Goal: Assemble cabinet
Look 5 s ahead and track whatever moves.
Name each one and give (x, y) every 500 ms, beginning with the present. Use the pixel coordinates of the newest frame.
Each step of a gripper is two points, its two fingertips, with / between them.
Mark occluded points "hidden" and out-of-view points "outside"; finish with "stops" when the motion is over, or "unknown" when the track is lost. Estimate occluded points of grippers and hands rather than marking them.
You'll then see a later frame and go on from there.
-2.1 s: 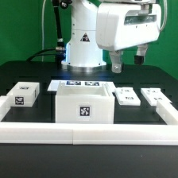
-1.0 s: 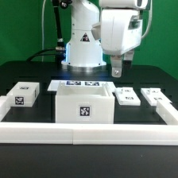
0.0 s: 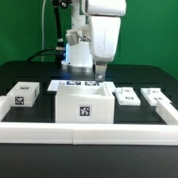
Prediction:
white cabinet body: (85, 104) (85, 104) (85, 104) (85, 104) (85, 104) (87, 102) (82, 101) (82, 102) (92, 107) (115, 110) (120, 111)
gripper: (99, 81)/(96, 73) (98, 81)/(95, 73) (93, 84)/(91, 76) (93, 90)/(91, 81) (93, 98)/(91, 87) (92, 95)/(92, 90) (92, 93)/(92, 92) (92, 93)/(92, 92) (99, 98)/(99, 98) (121, 103)/(121, 103) (121, 103)/(121, 103)

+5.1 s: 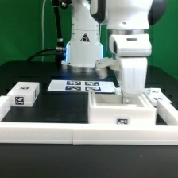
white cabinet body: (121, 111) (128, 111) (135, 111) (143, 111) stops
gripper: (125, 104)/(124, 103) (144, 104)/(143, 104) (146, 105)/(145, 104) (148, 109)/(142, 100) (149, 110)/(141, 98) (155, 87)/(148, 79) (156, 80)/(150, 73) (161, 84)/(154, 77) (160, 87)/(153, 79) (157, 95)/(151, 87) (157, 96)/(152, 89)

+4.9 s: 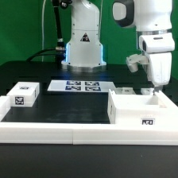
white cabinet door: (156, 97) (156, 97) (157, 97) (154, 88) (140, 84) (143, 84) (144, 85) (143, 86) (142, 86) (144, 88) (146, 90)
gripper: (158, 97)/(152, 88) (155, 94)/(154, 91) (155, 93)/(154, 92) (153, 86)/(152, 85) (139, 78)/(138, 78) (140, 79)/(140, 78) (142, 79)/(142, 78) (141, 81)/(141, 80) (141, 81)/(140, 80) (142, 82)/(142, 82) (143, 85)/(142, 84)

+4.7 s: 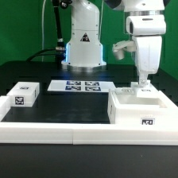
white cabinet door: (145, 89) (146, 90) (150, 96) (153, 100) stops
gripper: (143, 85)/(142, 84) (143, 85)/(142, 84) (146, 90)/(146, 89) (151, 96)/(150, 95) (150, 96)/(150, 95) (153, 100)/(147, 92) (154, 97)/(147, 88) (147, 81)/(143, 74) (147, 82)/(142, 75) (139, 82)/(138, 75) (139, 82)/(137, 75)

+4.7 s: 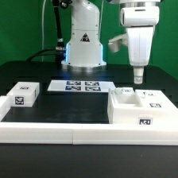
white cabinet door: (128, 97) (128, 97) (128, 97) (128, 97) (127, 97) (127, 97) (126, 90) (124, 85) (122, 84) (123, 84) (124, 84)
gripper: (139, 82)/(138, 75) (135, 82)/(134, 75) (129, 90)/(128, 82) (128, 97)/(127, 88) (128, 95)/(127, 90) (127, 93)/(127, 92) (128, 89)/(128, 89) (125, 79)/(125, 78) (123, 79)/(124, 78) (124, 78)/(124, 78) (126, 79)/(126, 79)

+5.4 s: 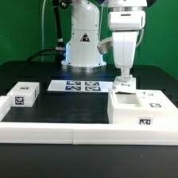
white cabinet door: (124, 85) (124, 85) (124, 86) (124, 87) (124, 88) (123, 88) (127, 93) (127, 94) (130, 99) (132, 101) (132, 101)
gripper: (126, 80)/(126, 79) (125, 79)/(125, 78) (125, 81)/(125, 80) (126, 82)/(126, 81) (122, 84)/(122, 83) (122, 84)/(122, 83) (125, 89)/(125, 88) (125, 89)/(125, 88) (129, 96)/(128, 95) (130, 97)/(129, 96) (132, 101)/(127, 93)

